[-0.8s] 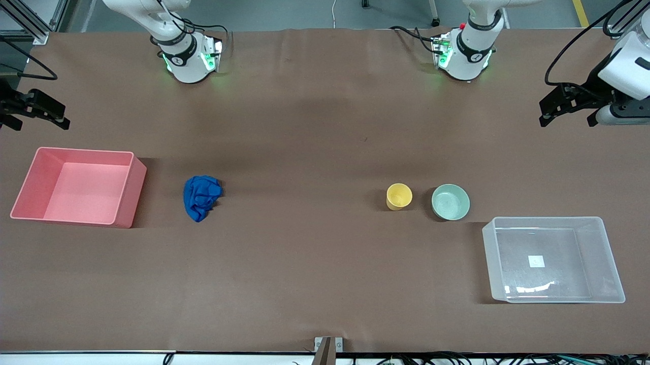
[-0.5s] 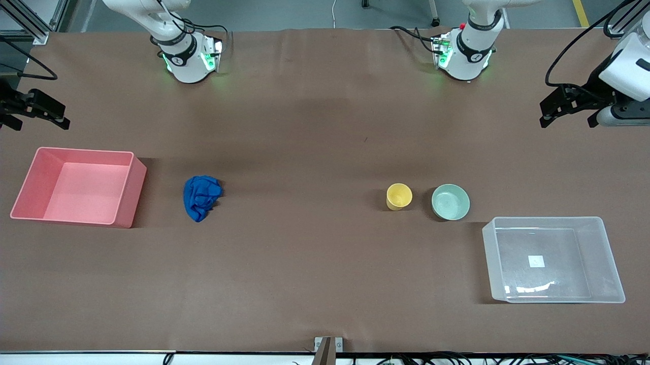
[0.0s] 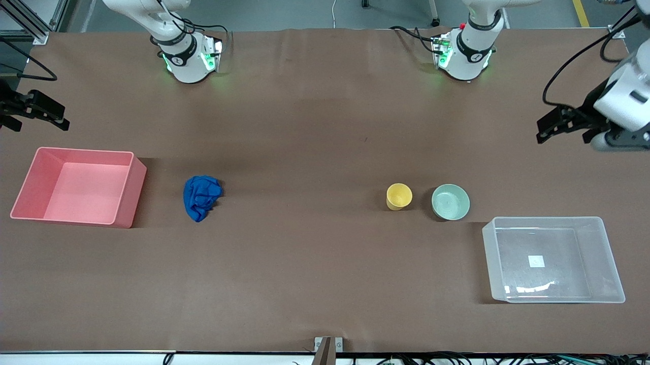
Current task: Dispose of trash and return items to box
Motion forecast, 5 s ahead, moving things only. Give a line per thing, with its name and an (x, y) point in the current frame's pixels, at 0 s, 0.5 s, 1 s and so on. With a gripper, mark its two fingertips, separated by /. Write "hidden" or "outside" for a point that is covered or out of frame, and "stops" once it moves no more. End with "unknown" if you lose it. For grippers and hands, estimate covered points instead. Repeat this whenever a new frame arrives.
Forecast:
crumpled blue cloth: (202, 197) (202, 197) (202, 197) (202, 197) (202, 197) (202, 197) (202, 197) (201, 196) (171, 194) (121, 189) (92, 193)
green bowl: (450, 202) (450, 202) (450, 202) (450, 202) (450, 202) (460, 209) (500, 225) (525, 243) (521, 248) (515, 248) (515, 248)
robot's left gripper: (539, 141)/(581, 141) (520, 181)/(556, 180) (484, 202)/(512, 197) (461, 202)/(486, 198) (461, 203)/(469, 202) (471, 210)/(472, 210) (516, 224)/(517, 224) (548, 248)/(548, 248) (535, 252)/(536, 252) (528, 253)/(538, 254) (524, 243)/(553, 241)
robot's right gripper: (23, 127)/(66, 127) (24, 129)/(67, 128) (31, 141)/(73, 139) (73, 178)/(110, 175) (125, 197)/(157, 196) (161, 205)/(189, 204) (180, 200)/(205, 198) (193, 197)/(200, 196) (177, 195)/(180, 195) (110, 188)/(112, 188) (68, 189)/(71, 189)

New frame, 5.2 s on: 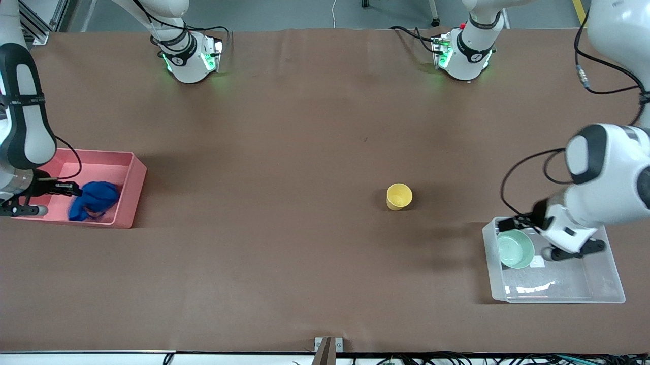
yellow cup: (399, 197) (399, 197) (399, 197) (399, 197) (399, 203) (441, 218) (515, 228) (536, 239) (518, 247) stops
robot's left gripper: (501, 228)/(531, 222) (435, 208)/(462, 195) (388, 199)/(407, 186) (395, 197)/(413, 186) (402, 197)/(405, 194) (440, 212)/(441, 211) (533, 227)/(534, 226) (548, 237)/(549, 236) (528, 247)/(531, 246) (532, 249)/(555, 244) (573, 215)/(612, 208)
robot's right gripper: (70, 192)/(78, 192) (56, 201)/(85, 200) (58, 180)/(93, 179) (55, 144)/(95, 144) (31, 138)/(74, 137) (33, 134)/(76, 134) stops

